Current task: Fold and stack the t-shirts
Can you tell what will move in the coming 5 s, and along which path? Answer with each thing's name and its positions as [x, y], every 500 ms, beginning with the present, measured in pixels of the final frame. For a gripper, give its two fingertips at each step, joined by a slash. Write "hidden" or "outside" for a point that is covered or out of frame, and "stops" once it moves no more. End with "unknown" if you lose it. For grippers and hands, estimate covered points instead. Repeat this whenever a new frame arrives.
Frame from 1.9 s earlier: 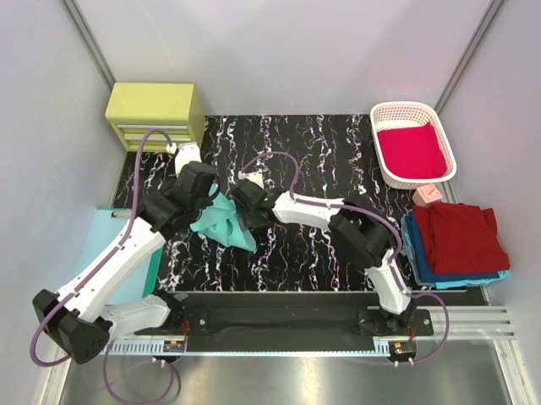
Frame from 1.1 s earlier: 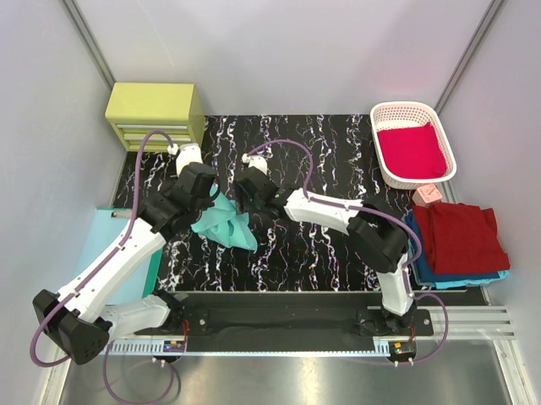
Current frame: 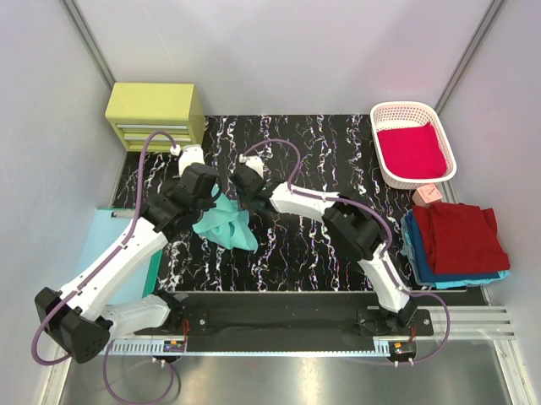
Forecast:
turquoise t-shirt: [223, 222] [224, 222] [233, 199] [252, 164] [274, 160] [281, 167] [277, 158] [272, 150] [277, 129] [273, 151] [271, 179]
robot's left gripper: [202, 195]/[202, 195] [202, 195]/[202, 195] [200, 194]/[200, 194] [184, 170]/[184, 170] [173, 129]/[173, 129] [179, 124]/[179, 124] [182, 97]/[182, 97] [200, 100]/[200, 100] [210, 67]/[210, 67] [228, 146]/[228, 146] [233, 200]/[233, 200]
robot's right gripper: [244, 204]/[256, 202] [250, 206]/[252, 206] [266, 203]/[266, 203] [339, 96]/[339, 96] [376, 92]/[376, 92] [399, 108]/[399, 108] [369, 88]/[369, 88] [362, 83]/[362, 83] [372, 46]/[372, 46] [353, 148]/[353, 148] [332, 197]/[332, 197]

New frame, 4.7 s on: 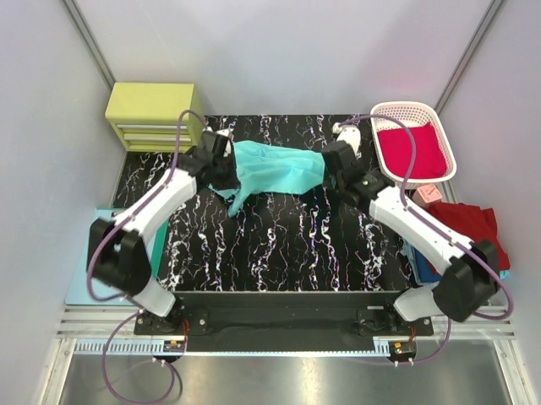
turquoise t-shirt: [270, 171] [272, 187] [273, 203] [271, 212] [269, 213] [269, 213] [270, 213] [272, 214] [291, 207] [296, 205] [296, 205]
robot's left gripper: [238, 185]/[238, 185] [227, 214]/[227, 214] [216, 232]/[216, 232] [199, 224]/[220, 221] [217, 177]/[235, 173] [227, 183]/[242, 180] [233, 191]/[246, 189] [236, 215]/[244, 214] [227, 225]/[236, 224] [221, 225]/[232, 223] [233, 224]/[243, 223]
robot's right gripper: [333, 174]/[333, 174] [337, 211]/[337, 211] [342, 245]/[342, 245] [325, 226]/[348, 228] [323, 161]/[342, 166] [317, 162]/[334, 165] [321, 171]/[328, 172] [327, 171]/[327, 171] [348, 161]/[348, 161] [337, 153]/[353, 159] [309, 178]/[331, 181]

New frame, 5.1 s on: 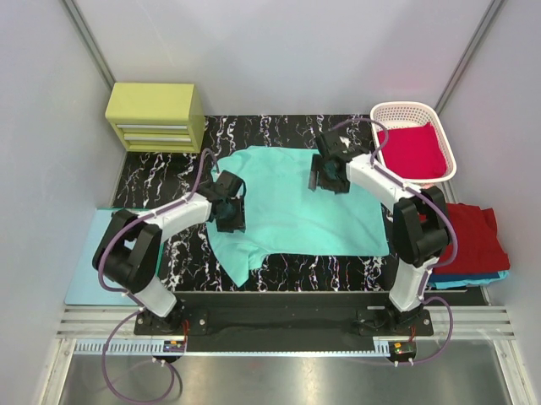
turquoise t-shirt: [296, 205] [296, 205] [290, 212] [290, 212] [290, 212] [290, 212] [290, 212] [290, 213] [290, 206] [290, 194] [291, 192]
robot's left gripper: [234, 230]/[244, 229] [232, 242]/[242, 241] [216, 258]/[226, 257] [221, 196]/[234, 193] [237, 203]/[246, 202] [236, 209]/[244, 208] [233, 224]/[240, 223] [236, 212]/[245, 210] [238, 197]/[247, 196] [239, 186]/[248, 184] [229, 170]/[241, 167]
robot's right gripper: [315, 189]/[335, 191] [323, 207]/[338, 210] [328, 226]/[344, 229] [313, 176]/[332, 181] [300, 164]/[317, 168] [304, 184]/[321, 187] [310, 206]/[328, 209] [300, 179]/[318, 182] [311, 176]/[328, 180] [309, 163]/[325, 168] [312, 155]/[332, 161]

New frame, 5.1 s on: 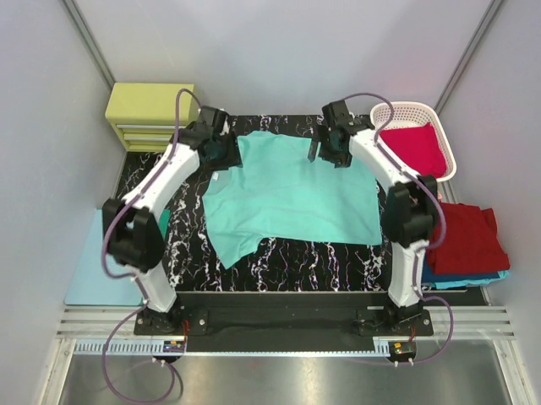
turquoise t-shirt: [291, 192] [291, 192] [291, 192] [291, 192] [291, 192] [291, 192] [291, 192] [295, 199] [298, 204] [298, 198] [298, 195]
robot's left gripper: [230, 169]/[242, 166] [235, 240]/[248, 241] [238, 244]/[251, 246] [235, 256]/[246, 257] [234, 259]/[239, 259] [233, 259]/[238, 260] [233, 259]/[238, 259] [233, 261]/[233, 261] [229, 256]/[229, 256] [230, 230]/[230, 230] [226, 214]/[226, 214]
robot's right gripper: [313, 161]/[334, 166] [322, 219]/[339, 221] [317, 228]/[336, 230] [319, 228]/[339, 231] [326, 230]/[345, 233] [340, 238]/[358, 245] [345, 234]/[358, 241] [353, 245]/[353, 245] [359, 250]/[359, 250] [356, 232]/[356, 232] [358, 223]/[358, 223]

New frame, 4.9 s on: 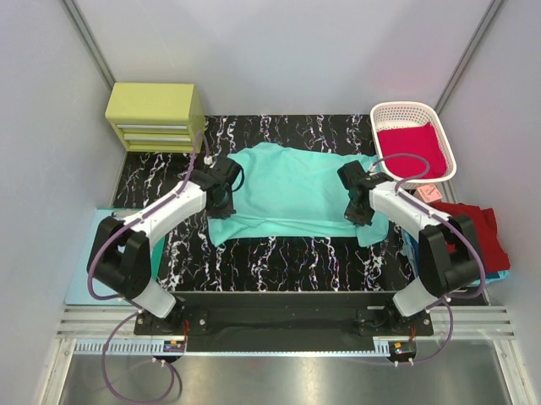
robot's left gripper: [224, 217]/[224, 217] [231, 204]/[231, 204] [220, 202]/[235, 201] [243, 216]/[255, 216] [248, 225]/[258, 226] stops
robot's right gripper: [358, 224]/[358, 224] [356, 218]/[356, 218] [350, 205]/[368, 213] [355, 229]/[368, 234] [350, 237]/[365, 241] [351, 232]/[362, 235] [359, 236]/[359, 236] [363, 225]/[363, 225] [369, 205]/[369, 205] [368, 195]/[384, 201] [337, 217]/[342, 218]

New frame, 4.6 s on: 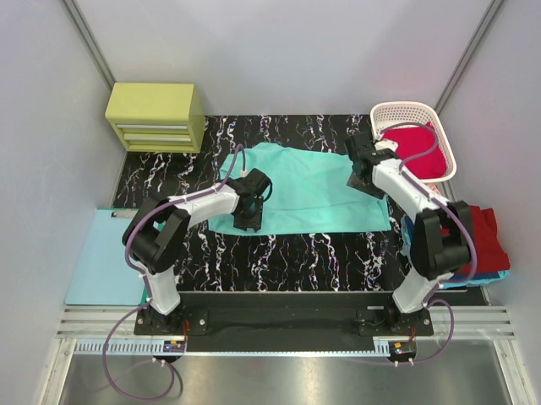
robot's left gripper: [247, 229]/[256, 230] [247, 229]/[256, 230] [245, 225]/[254, 226] [244, 211]/[254, 211] [228, 206]/[239, 205] [235, 206]/[235, 206] [241, 181]/[241, 181] [231, 190]/[244, 188] [234, 196]/[247, 194] [243, 202]/[244, 202] [245, 186]/[245, 186]
robot's right gripper: [360, 188]/[377, 195] [338, 218]/[342, 219] [337, 218]/[343, 220] [338, 218]/[344, 220] [340, 218]/[346, 220] [341, 219]/[347, 220] stops

